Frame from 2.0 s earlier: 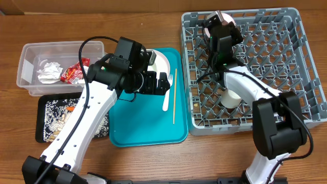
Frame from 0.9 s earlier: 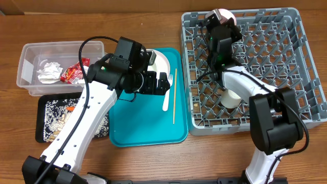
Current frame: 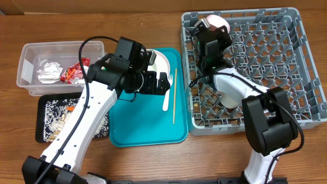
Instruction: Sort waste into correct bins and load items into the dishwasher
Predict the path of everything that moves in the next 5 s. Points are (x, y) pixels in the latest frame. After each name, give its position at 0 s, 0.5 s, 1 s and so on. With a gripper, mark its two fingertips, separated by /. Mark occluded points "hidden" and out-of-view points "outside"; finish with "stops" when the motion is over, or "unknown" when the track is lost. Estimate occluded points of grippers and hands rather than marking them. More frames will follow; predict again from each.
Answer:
pink bowl: (216, 28) (210, 35) (209, 36) (209, 37) (208, 40) (207, 40) (207, 40) (208, 41) (206, 43) (204, 46) (204, 45)
robot's right gripper: (222, 33)/(226, 29) (217, 41)/(225, 33) (207, 54)/(217, 45) (217, 36)/(217, 36) (226, 32)/(226, 32) (217, 28)/(217, 28) (212, 38)/(212, 38) (211, 39)/(211, 39) (221, 23)/(221, 23) (217, 36)/(217, 36) (226, 47)/(226, 47)

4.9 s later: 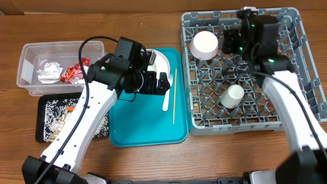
robot's left gripper: (145, 86)/(169, 86) (145, 86)/(169, 86) (138, 72)/(163, 71) (126, 72)/(147, 68) (125, 79)/(148, 76) (127, 76)/(141, 73) (127, 74)/(135, 72) (128, 72)/(135, 69) (126, 74)/(135, 71) (130, 76)/(136, 74) (130, 78)/(132, 77)
robot's right gripper: (225, 33)/(225, 33) (227, 77)/(227, 77) (227, 80)/(227, 80) stops

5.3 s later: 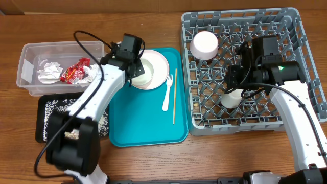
white bowl: (139, 71) (139, 71) (139, 72) (139, 72) (139, 72) (139, 72) (140, 71) (141, 71) (142, 62) (169, 72) (182, 80)
robot's left gripper: (128, 71)/(132, 70) (119, 76)/(128, 73) (120, 79)/(129, 76) (122, 77)/(129, 75) (124, 77)/(127, 76) (124, 76)/(129, 75) (125, 77)/(128, 76) (127, 76)/(127, 76) (123, 67)/(123, 67) (153, 74)/(154, 74) (164, 79)/(164, 79)
robot's right gripper: (225, 79)/(227, 79) (225, 79)/(227, 79) (225, 79)/(227, 79) (225, 79)/(228, 79) (225, 79)/(228, 79) (224, 79)/(228, 79) (224, 79)/(228, 79) (222, 79)/(230, 79) (219, 79)/(232, 80) (207, 84)/(221, 87) (203, 85)/(214, 86)

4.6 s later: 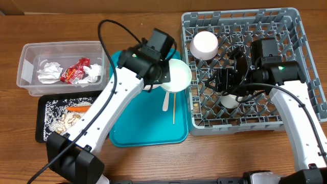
white bowl: (176, 76) (184, 81) (190, 86) (190, 86) (192, 86) (192, 86) (194, 86) (196, 86) (199, 80) (216, 53) (250, 20)
robot's left gripper: (157, 76)/(157, 76) (166, 81)/(166, 81) (172, 84)/(172, 84) (172, 84)/(172, 84) (173, 84)/(174, 84) (175, 84)/(175, 84) (177, 84)/(177, 84) (177, 83)/(177, 83) (177, 79)/(183, 80) (159, 68)/(171, 67) (148, 69)/(175, 66)
robot's right gripper: (206, 84)/(219, 87) (202, 85)/(213, 87) (203, 85)/(213, 87) (203, 86)/(212, 87) (204, 84)/(212, 85) (204, 83)/(210, 83) (206, 83)/(209, 83) (209, 84)/(210, 84) (211, 82)/(211, 82) (238, 51)/(238, 51) (269, 20)/(269, 20)

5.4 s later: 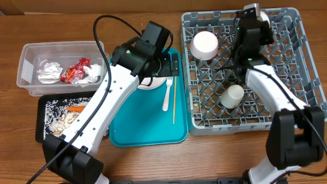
white bowl: (255, 26) (265, 35) (266, 37) (266, 35) (263, 36) (260, 36) (256, 41) (250, 48) (249, 49) stops
robot's right gripper: (267, 24)/(267, 24) (277, 29)/(277, 29) (276, 32)/(276, 32) (278, 29)/(278, 29) (274, 32)/(274, 32) (268, 34)/(269, 34) (258, 45)/(263, 41) (243, 50)/(259, 40) (228, 49)/(250, 38) (271, 35)/(271, 35) (272, 44)/(272, 44)

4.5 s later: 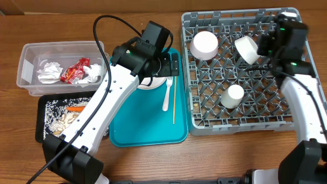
white bowl: (247, 50) (247, 50) (247, 50) (245, 51) (243, 55) stops
robot's left gripper: (148, 69)/(175, 66) (148, 69)/(175, 66) (148, 69)/(175, 66) (148, 69)/(175, 66) (148, 69)/(175, 66) (148, 69)/(175, 66) (148, 69)/(175, 66) (148, 69)/(175, 66) (148, 69)/(175, 66) (138, 68)/(165, 67) (127, 69)/(153, 69)
robot's right gripper: (271, 35)/(271, 35) (272, 44)/(272, 44) (263, 48)/(263, 48) (257, 48)/(257, 48) (245, 50)/(245, 50) (240, 46)/(240, 46) (226, 72)/(237, 81) (232, 88)/(246, 98) (234, 89)/(248, 100) stops

